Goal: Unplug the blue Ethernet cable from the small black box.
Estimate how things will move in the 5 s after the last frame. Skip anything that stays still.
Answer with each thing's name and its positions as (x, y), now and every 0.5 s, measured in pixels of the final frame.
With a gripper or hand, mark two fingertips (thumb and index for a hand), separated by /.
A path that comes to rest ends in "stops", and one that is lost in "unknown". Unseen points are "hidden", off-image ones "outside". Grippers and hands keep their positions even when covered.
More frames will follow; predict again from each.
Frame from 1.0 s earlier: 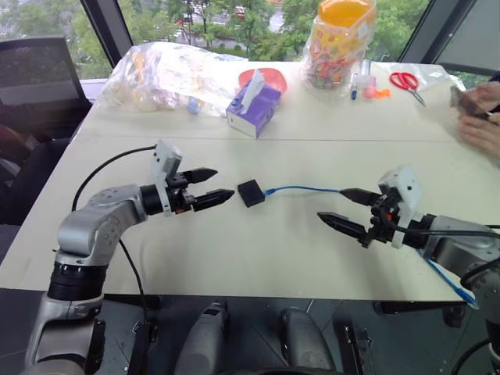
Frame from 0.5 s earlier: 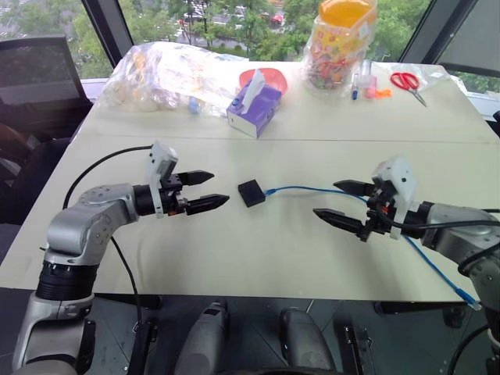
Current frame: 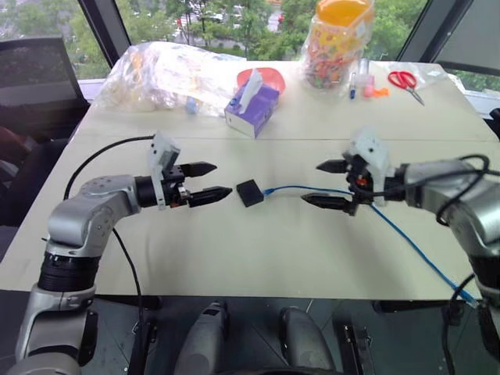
small black box: (251, 193) (247, 193) (242, 192) (246, 173) (255, 152) (255, 153) (254, 160) (251, 166) (249, 172) stops
blue Ethernet cable: (382, 215) (379, 213) (375, 211) (374, 211) (375, 213) (374, 215) (373, 218) (370, 219) (368, 221) stops
left gripper: (217, 166)/(233, 190) (213, 172)/(231, 195) (206, 178)/(228, 202) (219, 163)/(239, 185) (236, 148)/(254, 167) (245, 151)/(252, 163) (246, 158)/(249, 165) (243, 161)/(246, 171) (240, 165)/(243, 176) stops
right gripper: (316, 167)/(300, 197) (290, 174)/(282, 195) (266, 185)/(265, 195) (272, 175)/(271, 180) (282, 157)/(281, 163) (284, 156)/(283, 161) (283, 160)/(281, 167) (280, 165)/(277, 177) (276, 170)/(273, 187) (271, 175)/(269, 184) (270, 176)/(268, 183)
human hand: outside outside (497, 84)/(491, 89) (495, 87)/(487, 93) (496, 93)/(485, 99) (497, 95)/(485, 102) (497, 95)/(486, 103) (496, 96)/(486, 103) (496, 96)/(486, 104) (496, 98)/(485, 105) (494, 100)/(480, 108)

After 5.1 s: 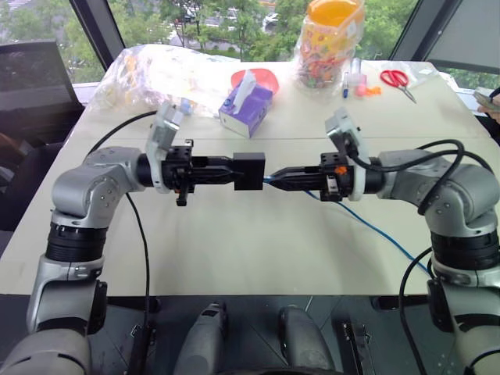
small black box: (249, 171) (248, 175) (248, 179) (248, 179) (249, 177) (250, 176) (248, 176) (245, 177) (242, 178) (257, 173) (267, 171)
blue Ethernet cable: (366, 222) (367, 223) (369, 224) (370, 225) (370, 226) (370, 227) (376, 223) (387, 217) (399, 211) (400, 207) (402, 208)
left gripper: (240, 164)/(245, 175) (240, 167)/(244, 178) (239, 171)/(242, 183) (239, 171)/(243, 183) (240, 170)/(244, 182) (240, 168)/(245, 181) (239, 169)/(244, 181) (237, 170)/(241, 182) (234, 172)/(238, 183) (250, 168)/(254, 179) (262, 169)/(266, 176)
right gripper: (270, 176)/(268, 183) (270, 179)/(268, 186) (270, 182)/(267, 190) (270, 182)/(267, 190) (270, 181)/(267, 189) (271, 181)/(267, 188) (278, 177)/(275, 184) (291, 171)/(288, 177) (303, 165)/(301, 170) (318, 156)/(307, 162) (339, 148)/(314, 158)
human hand: (494, 100)/(478, 109) (498, 108)/(491, 112) (496, 105)/(487, 108) stops

